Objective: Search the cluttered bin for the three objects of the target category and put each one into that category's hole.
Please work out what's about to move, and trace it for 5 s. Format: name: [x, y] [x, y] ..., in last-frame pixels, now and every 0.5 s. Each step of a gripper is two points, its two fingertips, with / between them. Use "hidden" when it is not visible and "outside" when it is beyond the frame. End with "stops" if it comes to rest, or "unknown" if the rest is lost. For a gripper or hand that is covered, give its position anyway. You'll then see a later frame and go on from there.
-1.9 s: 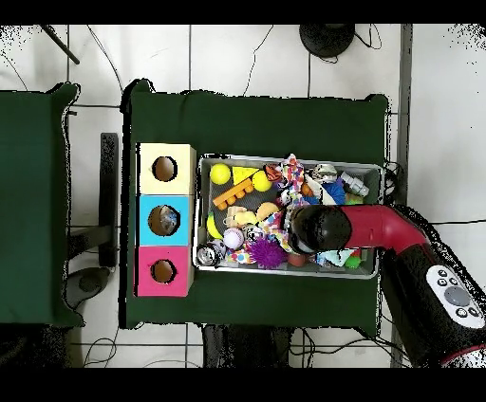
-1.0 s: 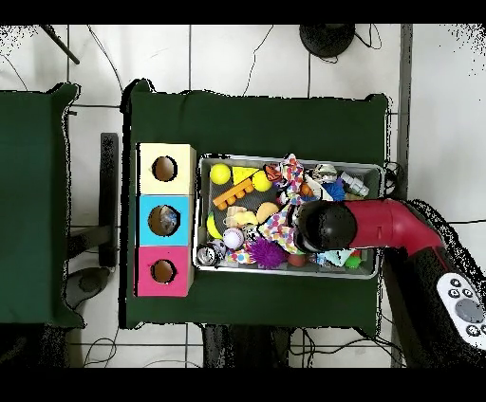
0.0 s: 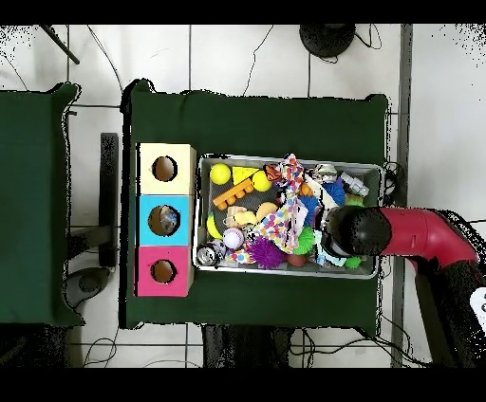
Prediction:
pale blue and cream cloth: [328, 224] [329, 225] [327, 225] [328, 225] [317, 216] [289, 214] [267, 215] [257, 217] [267, 217] [273, 217] [275, 217]
polka-dot cloth: [279, 215] [279, 215] [279, 215] [279, 215] [276, 214] [264, 209] [259, 208] [257, 208] [262, 208] stops
gripper: [324, 218]/[339, 222] [330, 226]/[344, 230] [335, 225]/[345, 227] [340, 224]/[340, 224] [318, 214]/[319, 214] [283, 205]/[284, 205] [255, 207]/[255, 207] [244, 211]/[246, 212] [250, 207]/[264, 212] [279, 199]/[293, 205] [293, 198]/[307, 206]

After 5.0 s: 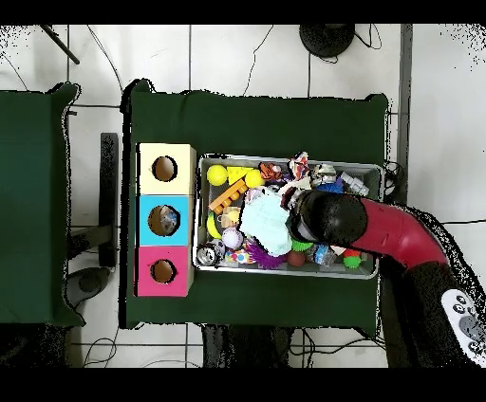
crushed clear plastic bottle: [325, 254] [325, 254] [325, 254] [325, 254] [322, 253] [318, 253] [313, 254] [311, 254] [314, 251] stops
purple spiky ball: [267, 253] [267, 253] [267, 253] [267, 253] [266, 253] [263, 252] [258, 252] stops
gripper: [292, 197]/[306, 205] [307, 209]/[321, 216] [332, 223]/[346, 230] [343, 238]/[356, 246] [343, 252]/[355, 260] [332, 259]/[344, 266] [325, 259]/[336, 265] [324, 259]/[336, 265] [334, 249]/[348, 254] [331, 251]/[345, 256] [319, 259]/[331, 264]

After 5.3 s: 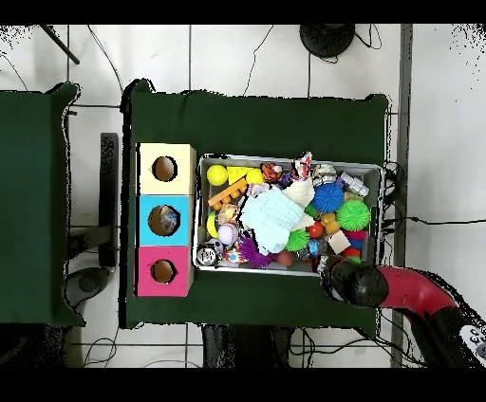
gripper: [317, 258]/[329, 262] [318, 256]/[330, 259] [317, 252]/[330, 254] [314, 256]/[326, 260] [311, 256]/[324, 260] [312, 254]/[325, 257] [313, 247]/[325, 251] [310, 236]/[322, 242] [307, 226]/[319, 231] [315, 221]/[328, 226] [328, 222]/[341, 228]

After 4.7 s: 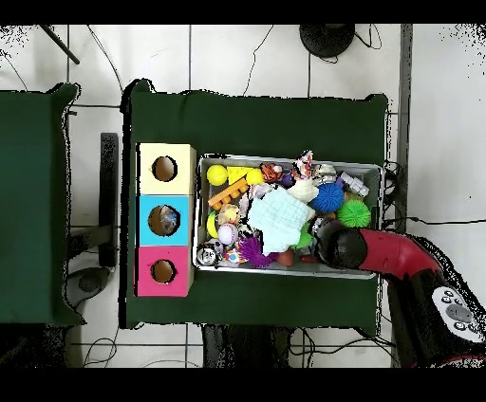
gripper: [320, 222]/[333, 227] [332, 224]/[344, 231] [339, 233]/[351, 242] [333, 246]/[343, 257] [323, 253]/[332, 264] [323, 251]/[333, 262] [323, 252]/[332, 263] [325, 250]/[334, 261] [326, 237]/[334, 248] [326, 235]/[333, 247] [310, 240]/[316, 249]

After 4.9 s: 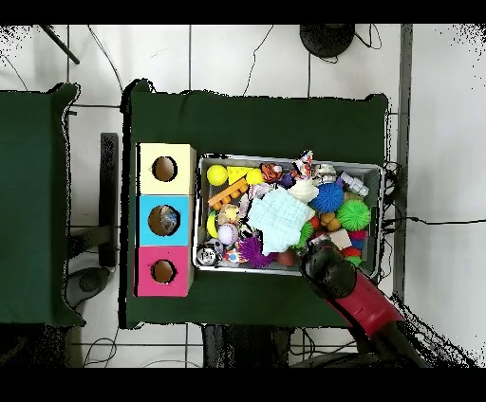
gripper: [319, 236]/[326, 247] [309, 242]/[313, 249] [308, 243]/[312, 250] [318, 239]/[323, 245] [327, 230]/[333, 237] [337, 221]/[344, 229] [326, 205]/[333, 213] [295, 191]/[302, 199] [254, 179]/[261, 186] [226, 176]/[233, 184] [202, 179]/[209, 187]

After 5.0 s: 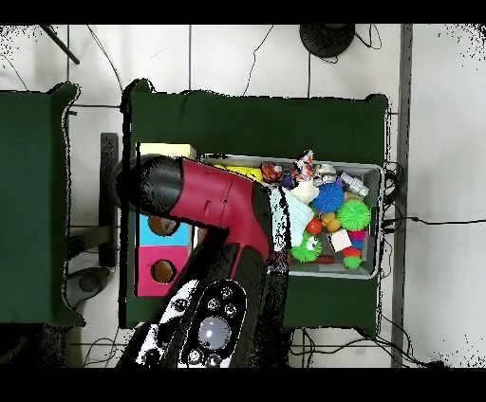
gripper: [201, 179]/[208, 187] [188, 186]/[195, 193] [187, 200]/[194, 207] [193, 213]/[199, 220] [189, 215]/[195, 223] [181, 215]/[187, 222] [174, 214]/[180, 221] [169, 211]/[180, 223] [171, 210]/[182, 223] [171, 204]/[182, 218] [173, 198]/[183, 211]

